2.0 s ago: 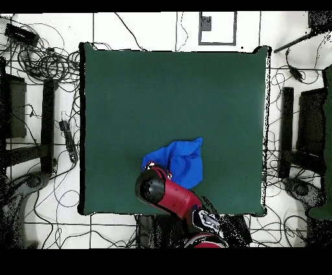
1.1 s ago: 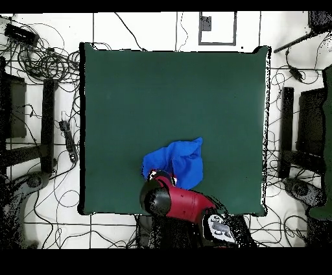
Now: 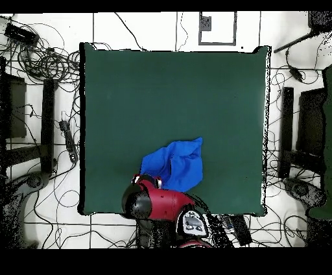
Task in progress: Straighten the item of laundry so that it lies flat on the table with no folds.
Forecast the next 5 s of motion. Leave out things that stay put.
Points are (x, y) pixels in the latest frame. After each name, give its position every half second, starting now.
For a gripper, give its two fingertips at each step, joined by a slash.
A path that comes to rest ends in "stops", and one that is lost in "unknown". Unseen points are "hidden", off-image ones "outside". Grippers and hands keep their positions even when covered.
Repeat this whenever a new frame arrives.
blue printed T-shirt: (173, 167) (172, 168) (171, 169) (170, 170) (170, 171) (170, 171) (170, 171) (169, 171) (165, 170) (153, 170) (135, 171)
gripper: (148, 174)/(157, 176) (145, 175)/(155, 177) (139, 175)/(149, 177) (137, 179)/(146, 181) (139, 181)/(148, 183) (139, 181)/(148, 183) (143, 182)/(143, 182) (142, 182)/(142, 182) (137, 177)/(137, 177) (124, 176)/(124, 176) (106, 181)/(106, 181)

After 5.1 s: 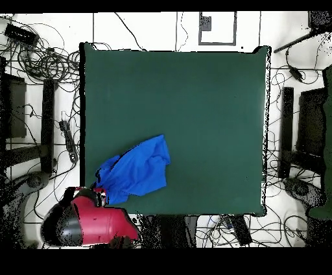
blue printed T-shirt: (131, 172) (108, 181) (90, 189) (63, 204) (44, 212) (46, 211) (80, 172) (99, 155) (100, 154) (101, 154) (112, 148)
gripper: (106, 181)/(106, 181) (82, 196)/(82, 196) (64, 209)/(64, 209) (43, 222)/(43, 222) (22, 234)/(22, 234) (9, 240)/(9, 240) (43, 199)/(43, 199) (78, 166)/(78, 166) (84, 164)/(84, 164) (75, 171)/(75, 171) (96, 158)/(96, 158)

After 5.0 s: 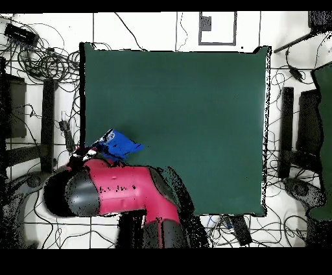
blue printed T-shirt: (112, 148) (130, 147) (138, 148) (151, 150) (174, 153) (180, 153) (180, 152) (180, 151) (179, 149) stops
gripper: (108, 154)/(108, 154) (150, 149)/(150, 149) (165, 155)/(165, 155) (185, 156)/(185, 156) (211, 161)/(211, 161) (218, 159)/(218, 159) (209, 160)/(219, 160) (204, 158)/(215, 158) (193, 150)/(204, 150) (184, 146)/(196, 145) (179, 145)/(191, 145)

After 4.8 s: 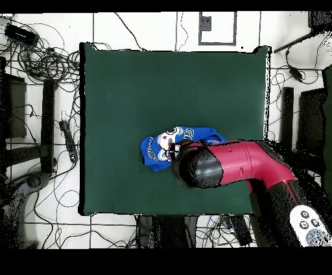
blue printed T-shirt: (181, 148) (181, 148) (181, 148) (181, 148) (181, 148) (181, 148) (181, 148) (182, 151) (182, 158) (182, 165) (182, 170)
gripper: (182, 145)/(194, 144) (177, 142)/(189, 142) (173, 128)/(185, 128) (173, 115)/(184, 115) (177, 113)/(187, 114) (187, 122)/(197, 122) (190, 131)/(199, 130) (190, 133)/(199, 133) (191, 148)/(201, 147) (193, 164)/(203, 163) (193, 169)/(202, 168)

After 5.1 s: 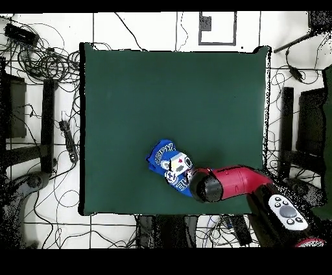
blue printed T-shirt: (182, 171) (179, 177) (176, 181) (180, 177) stops
gripper: (192, 171)/(202, 170) (188, 185)/(198, 185) (180, 198)/(190, 197) (177, 203)/(187, 202) (180, 202)/(190, 201) (194, 198)/(205, 199) (206, 182)/(217, 184) (206, 170)/(217, 171) (196, 168)/(206, 168) (186, 169)/(195, 168) (186, 174)/(195, 173)

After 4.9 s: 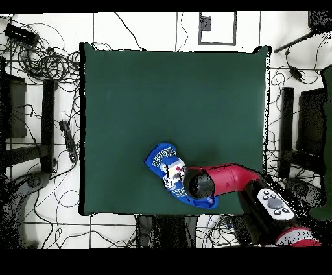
blue printed T-shirt: (182, 177) (179, 181) (178, 183) (173, 186) (166, 189) (162, 191) stops
gripper: (186, 171)/(196, 170) (185, 183)/(194, 183) (185, 192)/(195, 192) (179, 196)/(189, 196) (163, 204)/(173, 202) (153, 210)/(163, 208) (166, 212)/(177, 213) (181, 213)/(191, 215) (183, 212)/(193, 214) (179, 216)/(189, 218) (176, 218)/(186, 219)

